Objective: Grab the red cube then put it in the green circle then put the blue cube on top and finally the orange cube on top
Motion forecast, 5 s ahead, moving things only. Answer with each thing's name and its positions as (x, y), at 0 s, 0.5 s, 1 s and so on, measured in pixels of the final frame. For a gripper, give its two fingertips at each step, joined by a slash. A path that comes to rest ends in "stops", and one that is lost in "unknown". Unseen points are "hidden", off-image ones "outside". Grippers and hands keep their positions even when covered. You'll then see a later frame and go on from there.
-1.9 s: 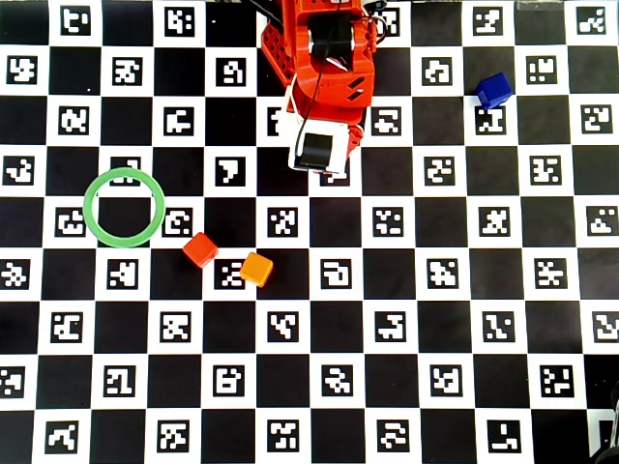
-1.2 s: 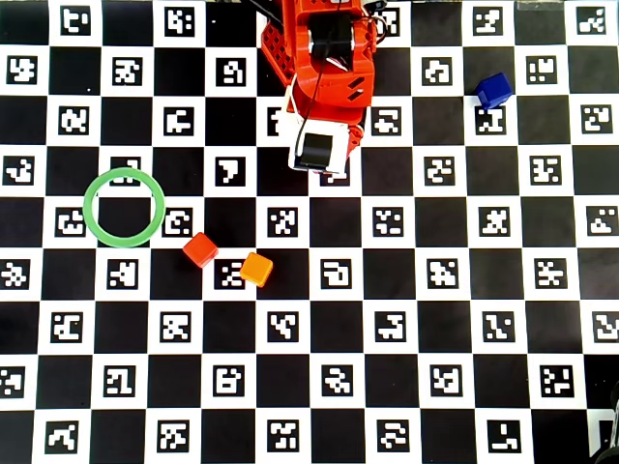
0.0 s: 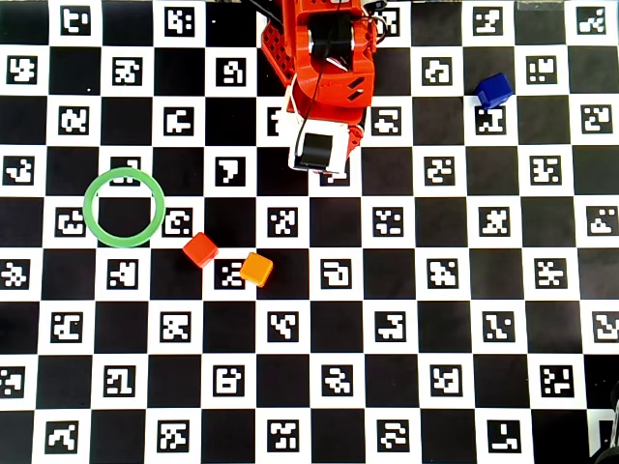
red robot gripper: (321, 171)/(329, 169) (321, 171)/(329, 169) (321, 171)/(329, 169) (321, 171)/(329, 169) (321, 171)/(329, 169) (318, 175)/(327, 179) (247, 225)/(257, 209) (184, 247)/(209, 216) (163, 263)/(201, 227) (168, 270)/(205, 232) (168, 276)/(207, 235)

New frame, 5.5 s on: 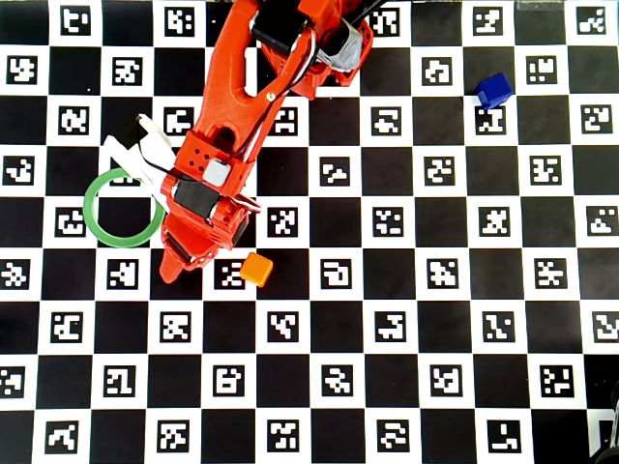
red cube: (200, 249) (200, 249) hidden hidden hidden hidden hidden hidden (127, 200) stops
red robot gripper: (167, 281)/(208, 238) (182, 268)/(207, 238) (186, 261)/(205, 235) (150, 229)/(166, 204) (124, 202)/(131, 176) (117, 211)/(122, 182) (120, 220)/(124, 188) (122, 221)/(125, 188) (125, 221)/(128, 187) (125, 232)/(128, 187) (117, 240)/(124, 186)

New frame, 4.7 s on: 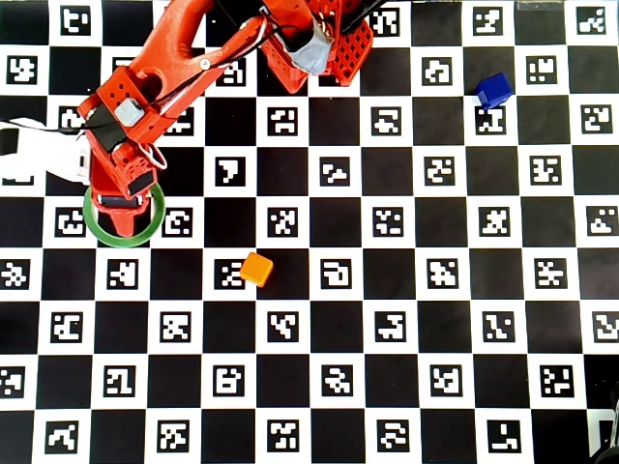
red robot gripper: (125, 236)/(128, 187) (112, 243)/(122, 185) (98, 245)/(116, 181) (103, 235)/(132, 178) (153, 249)/(183, 189) (227, 270)/(250, 201) (338, 235)/(342, 168) (450, 200)/(433, 134) (501, 159)/(468, 102) (524, 124)/(483, 77) (528, 114)/(487, 68)

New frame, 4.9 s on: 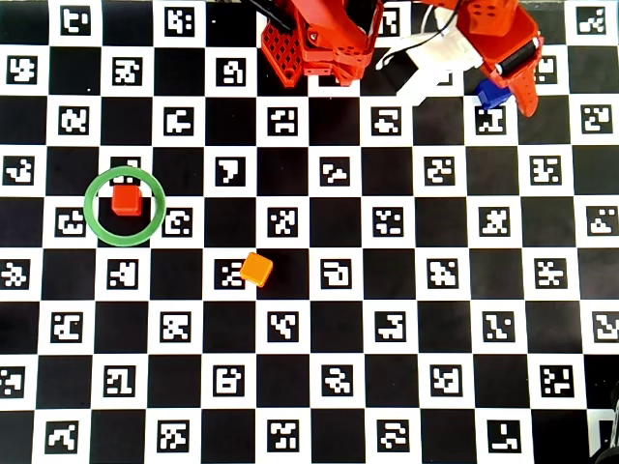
blue cube: (493, 91) (493, 91) (493, 91) (493, 91) (493, 91) (494, 93) (494, 96) (493, 108) (490, 162) (417, 236) (311, 266)
red robot gripper: (529, 115)/(486, 70) (522, 112)/(489, 64) (514, 123)/(492, 70) (505, 129)/(490, 74) (506, 128)/(490, 76) (505, 118)/(490, 78) (505, 113)/(489, 82) (506, 125)/(489, 93) (504, 179)/(486, 147) (427, 258)/(416, 223) (299, 281)/(296, 246)

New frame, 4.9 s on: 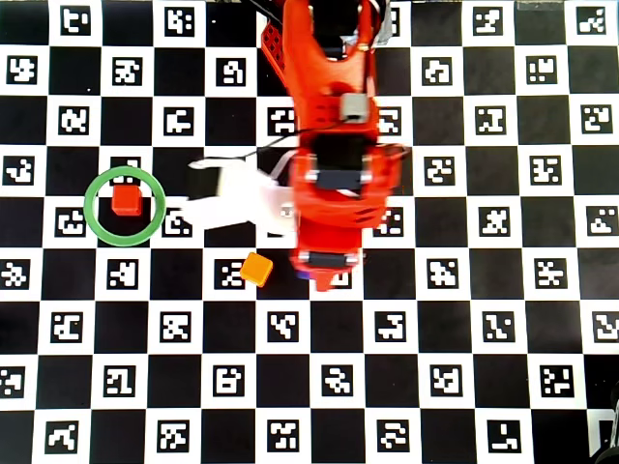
blue cube: (311, 266) hidden hidden hidden hidden hidden hidden hidden (124, 195) hidden (124, 195)
red robot gripper: (322, 288)/(318, 252) (206, 255)/(208, 219) (147, 217)/(140, 183) (122, 212)/(120, 180) (113, 215)/(115, 181) (119, 220)/(120, 184) (123, 223)/(123, 186) (120, 226)/(120, 184) (114, 229)/(116, 184) (140, 252)/(150, 203) (195, 268)/(209, 218)

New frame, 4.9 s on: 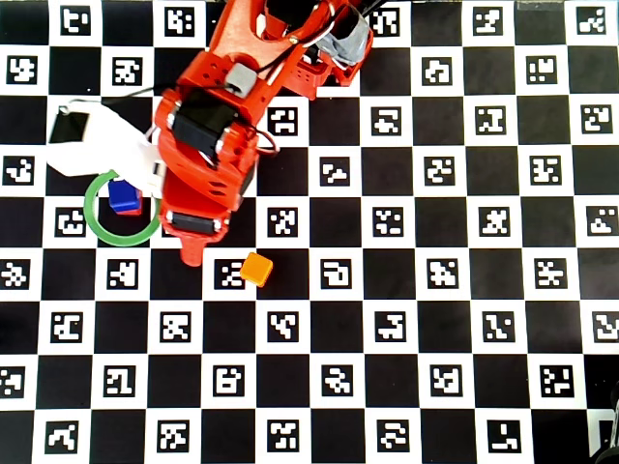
red robot gripper: (192, 264)/(203, 215) (210, 284)/(231, 229) (227, 302)/(253, 242) (234, 307)/(258, 247) (240, 312)/(262, 253) (241, 311)/(262, 255) (242, 305)/(261, 255) (244, 285)/(256, 251) (219, 264)/(228, 231) (193, 243)/(201, 210) (157, 223)/(161, 190)

